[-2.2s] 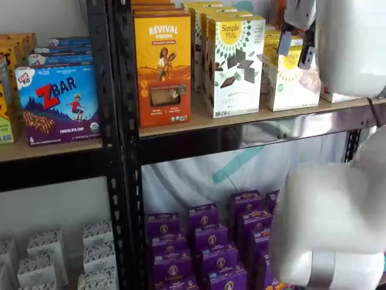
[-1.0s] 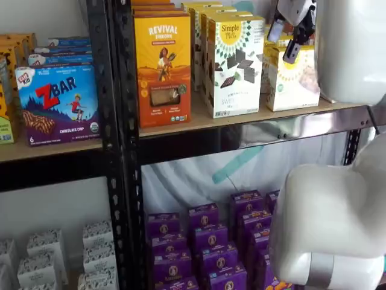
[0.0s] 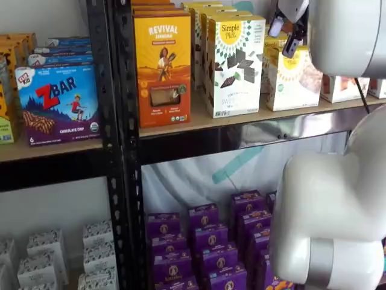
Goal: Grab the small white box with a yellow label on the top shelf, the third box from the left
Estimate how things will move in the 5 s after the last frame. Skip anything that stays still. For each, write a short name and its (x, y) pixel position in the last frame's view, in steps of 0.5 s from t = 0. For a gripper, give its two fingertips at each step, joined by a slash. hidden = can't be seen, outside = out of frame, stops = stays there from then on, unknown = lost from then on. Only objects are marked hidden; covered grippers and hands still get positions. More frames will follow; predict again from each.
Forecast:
robot gripper: (273, 36)/(287, 57) (273, 38)/(288, 59) (274, 42)/(289, 61) (276, 47)/(292, 65) (277, 49)/(293, 67) (278, 51)/(294, 68) (278, 51)/(295, 69) (277, 53)/(294, 70) (277, 53)/(293, 71) (278, 54)/(295, 72) (280, 57)/(295, 73)

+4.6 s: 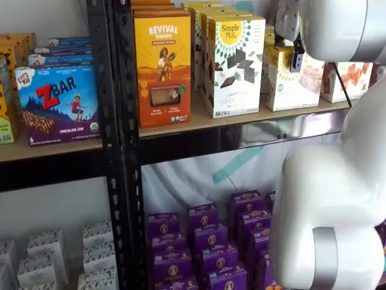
small white box with yellow label: (293, 79) (293, 79) (293, 79) (293, 79) (293, 79) (294, 79) (294, 79) (301, 79) (309, 80) (315, 82) (318, 84)
robot gripper: (279, 54)/(295, 72) (280, 57)/(295, 74) (282, 60)/(295, 75) (284, 63)/(295, 75) (285, 65)/(294, 75) (286, 66)/(294, 75) (286, 66)/(294, 74) (293, 65)/(301, 74) (300, 66)/(308, 75) (306, 68)/(313, 78) (309, 70)/(317, 80)

